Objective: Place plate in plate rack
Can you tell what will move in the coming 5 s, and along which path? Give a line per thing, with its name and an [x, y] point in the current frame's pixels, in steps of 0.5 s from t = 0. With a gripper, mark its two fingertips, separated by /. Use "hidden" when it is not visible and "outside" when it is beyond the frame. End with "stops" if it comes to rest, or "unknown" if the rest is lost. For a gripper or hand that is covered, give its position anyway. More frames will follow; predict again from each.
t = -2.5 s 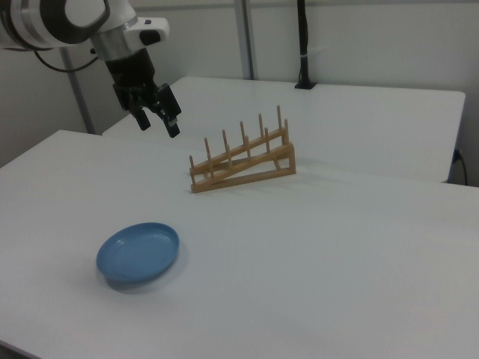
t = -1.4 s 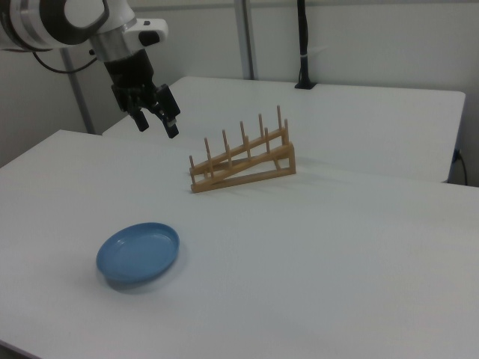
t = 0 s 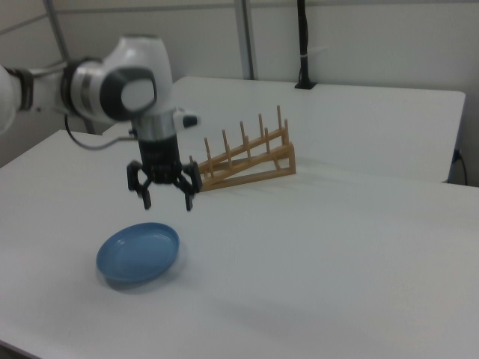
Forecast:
blue plate: [138, 253] [138, 253] [139, 251] [142, 244] [145, 237] [147, 233] [147, 233] [147, 233] [145, 233] [146, 227] [156, 210]
gripper: [188, 208]/[150, 207] [181, 243]/[147, 239] [183, 259]/[154, 252] [171, 258]/[164, 256] [173, 237]/[169, 236] [182, 184]/[182, 184] [185, 210]/[177, 208] [192, 237]/[170, 231] [186, 244]/[174, 240] [173, 240]/[171, 239] [176, 225]/[175, 225]

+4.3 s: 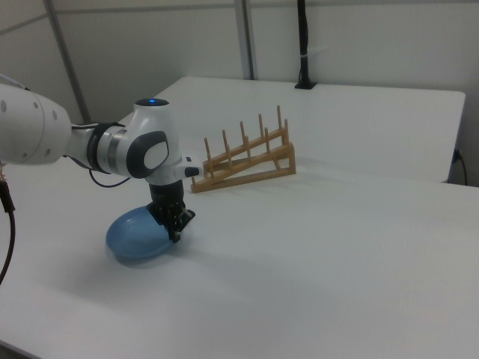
blue plate: [143, 233] [152, 216] [161, 199] [171, 183] [188, 157] [198, 139] [198, 136] [197, 133] [199, 139] [201, 147] [203, 149]
gripper: [176, 240]/[174, 239] [174, 235]/[172, 234] [181, 212]/[180, 211] [196, 180]/[195, 180] [213, 139]/[212, 139] [204, 122]/[203, 122] [198, 110]/[198, 110] [199, 118]/[198, 119] [203, 129]/[202, 130] [205, 133]/[203, 135] [207, 126]/[195, 134]

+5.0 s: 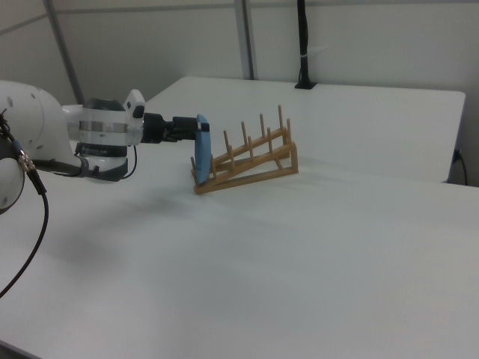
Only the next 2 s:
gripper: [207, 127]/[195, 134] [192, 106]/[178, 103] [152, 116]/[143, 103] [110, 129]/[104, 113] [142, 135]/[117, 127]

